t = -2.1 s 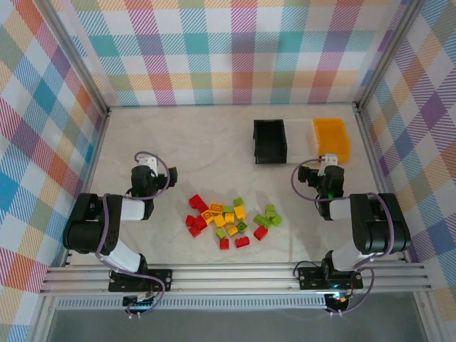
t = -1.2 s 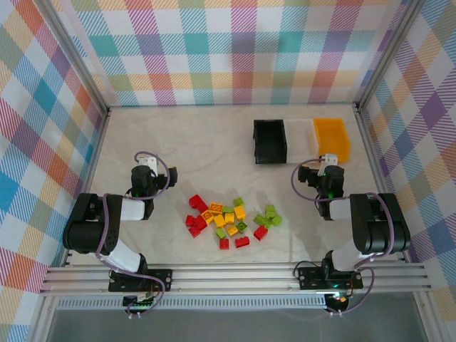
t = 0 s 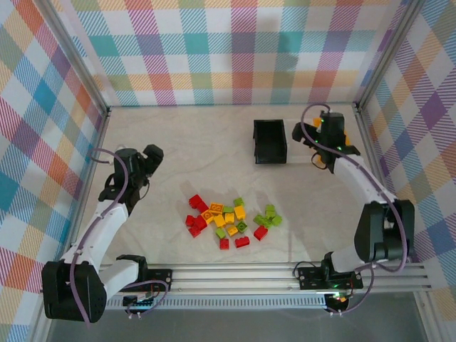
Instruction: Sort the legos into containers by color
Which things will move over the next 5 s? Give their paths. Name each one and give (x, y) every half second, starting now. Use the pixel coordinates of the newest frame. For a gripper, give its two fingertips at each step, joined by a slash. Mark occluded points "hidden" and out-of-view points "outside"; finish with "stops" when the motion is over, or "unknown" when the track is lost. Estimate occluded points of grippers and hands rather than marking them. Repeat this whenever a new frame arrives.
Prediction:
black container: (270, 142) (270, 142) (261, 143) (221, 161) (210, 162) (206, 162) stops
white container: (301, 141) (301, 141) (291, 143) (253, 160) (242, 161) (238, 162) stops
orange container: (332, 140) (332, 140) (323, 144) (285, 158) (275, 160) (271, 160) stops
green lego brick: (271, 214) (271, 214) (271, 214) (271, 214) (271, 214) (271, 214) (271, 213) (270, 204) (269, 195) (270, 196) (272, 210)
robot's left gripper: (145, 168)/(157, 151) (164, 182)/(180, 165) (163, 190)/(180, 175) (152, 200)/(169, 185) (151, 206)/(168, 190) (166, 208)/(185, 196) (169, 212)/(189, 199) stops
robot's right gripper: (299, 130)/(321, 138) (279, 138)/(294, 141) (272, 148)/(276, 148) (233, 165)/(238, 165) (214, 166)/(230, 167) (230, 173)/(249, 174) (263, 200)/(279, 200) (264, 207)/(275, 208) (265, 201)/(273, 202) (269, 194)/(277, 195) (269, 201)/(277, 202)

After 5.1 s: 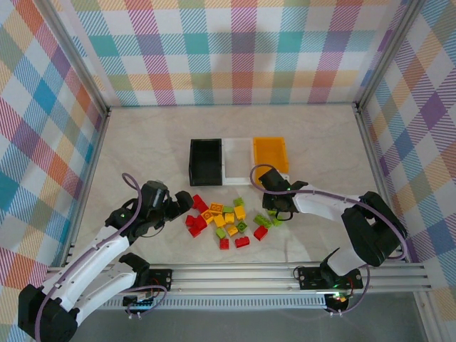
green lego brick: (272, 212) (272, 202) (273, 192) (277, 208) (277, 215) stops
red lego brick: (195, 202) (195, 202) (195, 202) (195, 202) (195, 202) (195, 202) (195, 202) hidden (195, 203) (194, 203) (196, 189)
robot's left gripper: (169, 214)/(189, 201) (169, 215)/(189, 202) (168, 213)/(188, 200) (168, 214)/(189, 201) (169, 214)/(190, 201) (169, 214)/(190, 202) (165, 213)/(187, 201) (177, 209)/(198, 203) (184, 201)/(201, 197) (186, 201)/(199, 197) (184, 196)/(192, 193)
robot's right gripper: (268, 201)/(278, 202) (269, 202)/(277, 203) (268, 180)/(276, 181) (274, 203)/(282, 204) (272, 204)/(283, 206) (273, 189)/(281, 190) (267, 156)/(276, 158) (263, 155)/(279, 159) (267, 163)/(283, 166) (268, 164)/(284, 167) (271, 165)/(287, 168)

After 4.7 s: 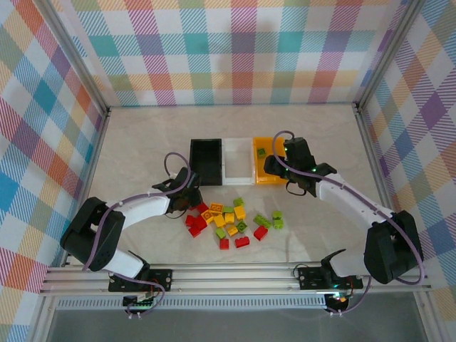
green lego brick: (278, 224) (278, 224) (278, 224) (278, 224) hidden hidden hidden hidden (268, 172) stops
red lego brick: (193, 204) (198, 179) (202, 164) (205, 162) stops
robot's left gripper: (188, 201)/(196, 198) (186, 174)/(194, 171) (196, 158)/(205, 155) (193, 148)/(212, 142) (182, 200)/(206, 193) (176, 206)/(199, 198) (175, 199)/(199, 191) (170, 206)/(193, 197) (168, 208)/(192, 200) (175, 216)/(194, 211) (182, 217)/(196, 213)
robot's right gripper: (269, 164)/(285, 167) (272, 168)/(289, 171) (273, 179)/(289, 183) (270, 195)/(286, 198) (271, 217)/(287, 219) (273, 222)/(281, 223) (270, 199)/(277, 200) (266, 157)/(273, 159) (257, 152)/(272, 156) (247, 199)/(264, 198) (251, 201)/(268, 200)

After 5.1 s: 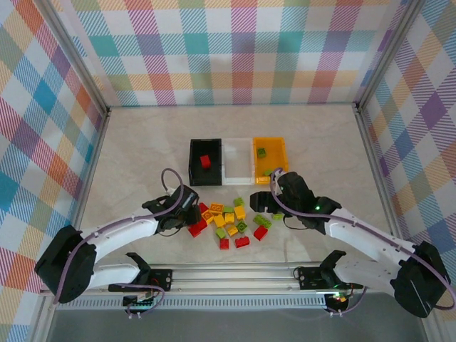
small red lego brick: hidden hidden hidden (207, 165) (212, 172) stops
robot's left gripper: (183, 217)/(196, 214) (183, 218)/(189, 217) (190, 190)/(195, 188) (200, 158)/(204, 157) (193, 153)/(215, 147) (187, 190)/(212, 185) (170, 216)/(192, 208) (165, 219)/(188, 211) stops
robot's right gripper: (252, 200)/(269, 199) (255, 200)/(272, 199) (256, 199)/(273, 198) (257, 200)/(275, 200) (259, 202)/(278, 203) (254, 211)/(272, 210) (236, 215)/(253, 212) (242, 213)/(257, 210) (241, 210)/(252, 208) (241, 191)/(249, 190) (237, 160)/(245, 160)

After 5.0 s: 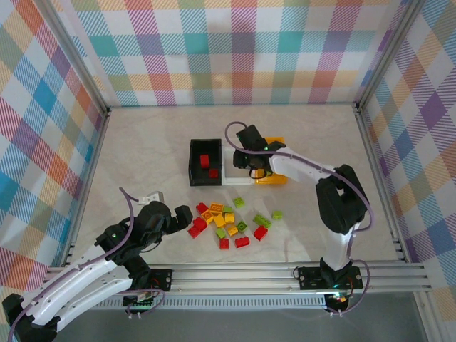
small red lego brick: (195, 232) (195, 232) hidden hidden hidden hidden hidden hidden (202, 175) stops
robot's left gripper: (164, 221)/(187, 212) (166, 222)/(189, 215) (178, 233)/(200, 234) (184, 228)/(201, 231) (190, 229)/(199, 230) (194, 179)/(203, 178) (200, 162)/(210, 160) (200, 156)/(225, 152) (179, 211)/(203, 204) (167, 216)/(190, 207) (163, 220)/(186, 211)
robot's right gripper: (237, 160)/(245, 160) (232, 157)/(249, 157) (244, 185)/(261, 185) (248, 182)/(266, 182) (250, 180)/(268, 181) (253, 186)/(271, 187) (256, 189)/(275, 190) (267, 203)/(287, 207) (269, 213)/(286, 216) (270, 205)/(278, 206) (263, 162)/(271, 163)

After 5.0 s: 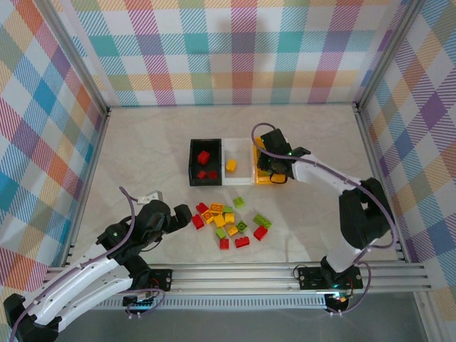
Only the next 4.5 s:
red lego brick: (197, 222) (197, 222) (197, 222) hidden hidden hidden hidden hidden (212, 153) (212, 153)
robot's left gripper: (163, 220)/(186, 211) (164, 222)/(188, 214) (186, 213)/(207, 215) (182, 217)/(201, 217) (185, 223)/(193, 223) (195, 180)/(202, 179) (201, 159)/(211, 158) (199, 159)/(226, 158) (184, 212)/(209, 210) (178, 216)/(202, 212)
robot's right gripper: (263, 161)/(271, 163) (256, 148)/(274, 152) (258, 175)/(276, 178) (260, 176)/(278, 179) (262, 174)/(280, 178) (264, 182)/(282, 186) (266, 185)/(284, 189) (261, 195)/(278, 198) (255, 229)/(274, 232) (258, 229)/(272, 234)

